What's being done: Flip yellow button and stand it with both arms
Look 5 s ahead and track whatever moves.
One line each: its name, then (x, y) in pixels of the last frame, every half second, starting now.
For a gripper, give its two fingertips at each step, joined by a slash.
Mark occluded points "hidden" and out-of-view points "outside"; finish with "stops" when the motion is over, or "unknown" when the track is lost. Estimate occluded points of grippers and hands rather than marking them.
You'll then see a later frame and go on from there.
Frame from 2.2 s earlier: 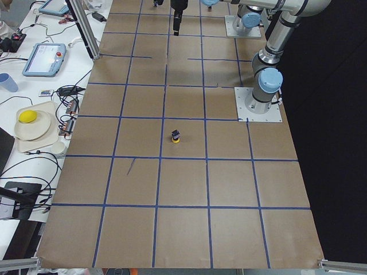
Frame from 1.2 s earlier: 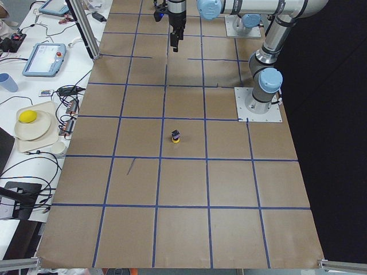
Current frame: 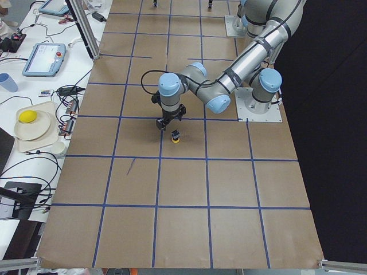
yellow and black push button: (175, 136) (175, 136) (175, 136) (175, 136) (175, 136) (178, 108) (180, 76) hidden hidden hidden hidden
robot's left gripper: (165, 130)/(179, 120) (167, 135)/(181, 126) (168, 139)/(181, 130) (169, 140)/(181, 132) (172, 137)/(178, 134) (174, 119)/(180, 115) (177, 71)/(182, 66) (179, 30)/(182, 23) outside outside outside

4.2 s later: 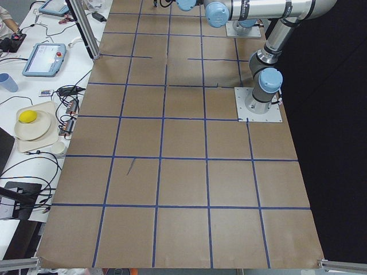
robot's left gripper: outside outside outside outside outside outside outside outside (179, 19)/(182, 1) (175, 37)/(178, 23) (177, 48)/(178, 36)

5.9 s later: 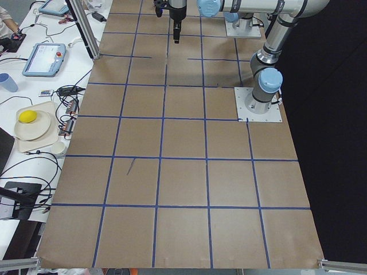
robot's left gripper: (177, 44)/(178, 31) (176, 42)/(177, 30) (177, 43)/(178, 30) (177, 41)/(178, 28) (177, 43)/(178, 31) (178, 46)/(179, 35) (181, 49)/(182, 38) (181, 51)/(182, 40) (178, 48)/(179, 36) (175, 46)/(176, 35) (175, 46)/(176, 34)
robot's right gripper: outside outside outside (180, 0)/outside outside outside outside outside outside outside outside

